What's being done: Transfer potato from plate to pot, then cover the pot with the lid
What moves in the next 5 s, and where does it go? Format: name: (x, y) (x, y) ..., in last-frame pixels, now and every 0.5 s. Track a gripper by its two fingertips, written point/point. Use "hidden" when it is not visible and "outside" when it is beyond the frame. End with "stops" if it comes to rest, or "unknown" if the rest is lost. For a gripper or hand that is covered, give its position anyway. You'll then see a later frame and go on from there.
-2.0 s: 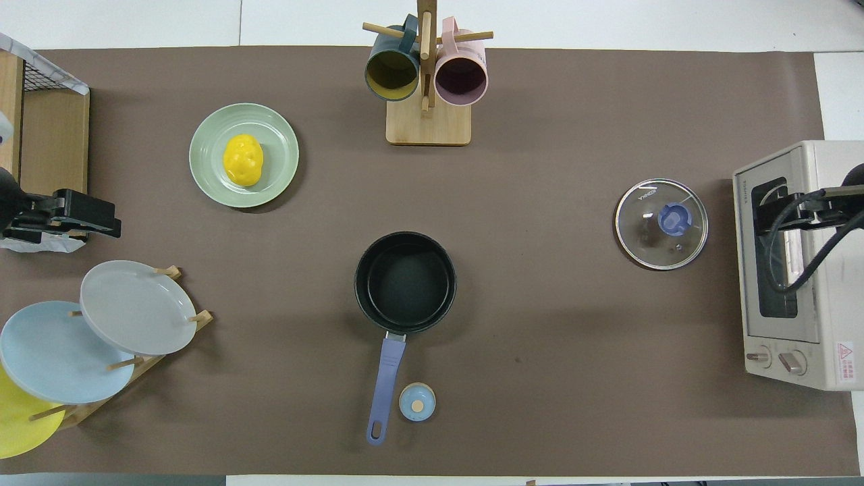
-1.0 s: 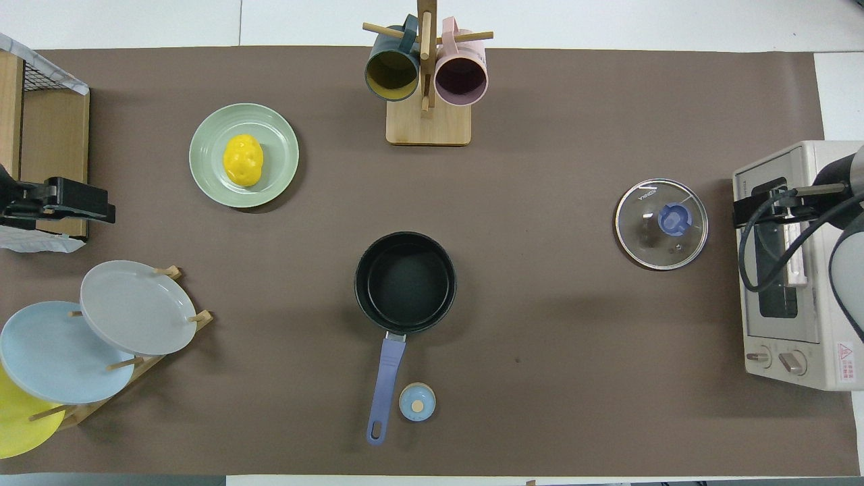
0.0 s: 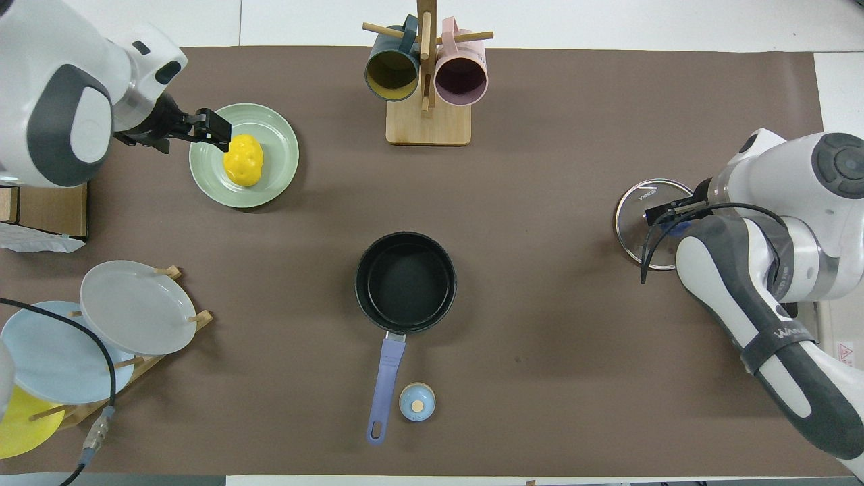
yellow potato: (243, 159) (243, 159) (243, 161) (239, 162) (240, 159) (265, 168) (355, 246) (390, 279) (404, 296) stops
glass lid with blue knob: (661, 224) (661, 224) (661, 224) (662, 226) (671, 222) (721, 206) (692, 215) (686, 219) (688, 222) (679, 222) (664, 222)
robot's left gripper: (235, 141)/(183, 143) (250, 137)/(203, 139) (257, 144)/(211, 146) (252, 149)/(223, 148) (249, 139)/(218, 137) (285, 148)/(244, 149) (393, 237)/(355, 236) (411, 278)/(378, 276) (422, 283)/(391, 281) (425, 285)/(394, 283) (431, 279)/(381, 275)
robot's right gripper: (695, 211)/(647, 221) (692, 215)/(646, 228) (688, 215)/(649, 228) (685, 218)/(654, 228) (705, 202)/(671, 214) (759, 188)/(717, 203) (718, 198)/(675, 215) (728, 206)/(683, 220) stops

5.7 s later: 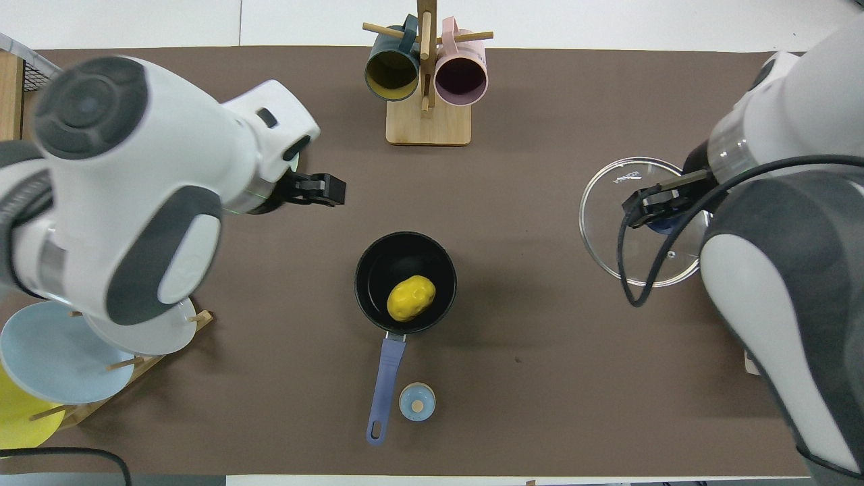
glass lid with blue knob: (645, 221) (456, 254) (423, 273) hidden hidden (405, 279) stops
robot's left gripper: (285, 181)/(219, 179) (145, 174)/(77, 176) (140, 187)/(70, 188) (143, 203)/(72, 203) (138, 206)/(66, 206) (130, 214)/(56, 215) stops
robot's right gripper: (640, 208)/(595, 218) (454, 264)/(413, 268) (437, 278)/(398, 285) (429, 277)/(392, 285) (418, 280)/(382, 288) (422, 275)/(387, 284) (427, 273)/(385, 283) (498, 226)/(435, 235) (726, 189)/(647, 197) (789, 198)/(717, 209) (790, 209)/(717, 221)

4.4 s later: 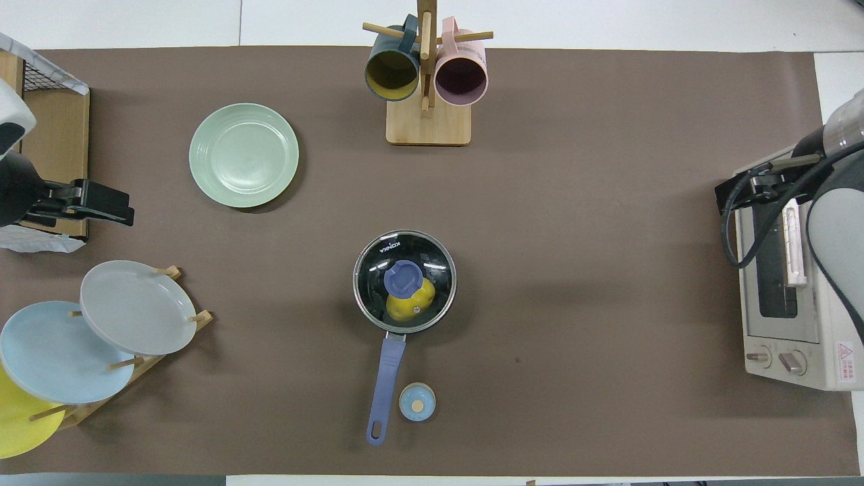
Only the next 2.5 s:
robot's right gripper: (795, 196)/(723, 206) (784, 207)/(711, 219) (820, 228)/(744, 236) (844, 234)/(766, 239) (855, 235)/(777, 238) (856, 235)/(778, 238)

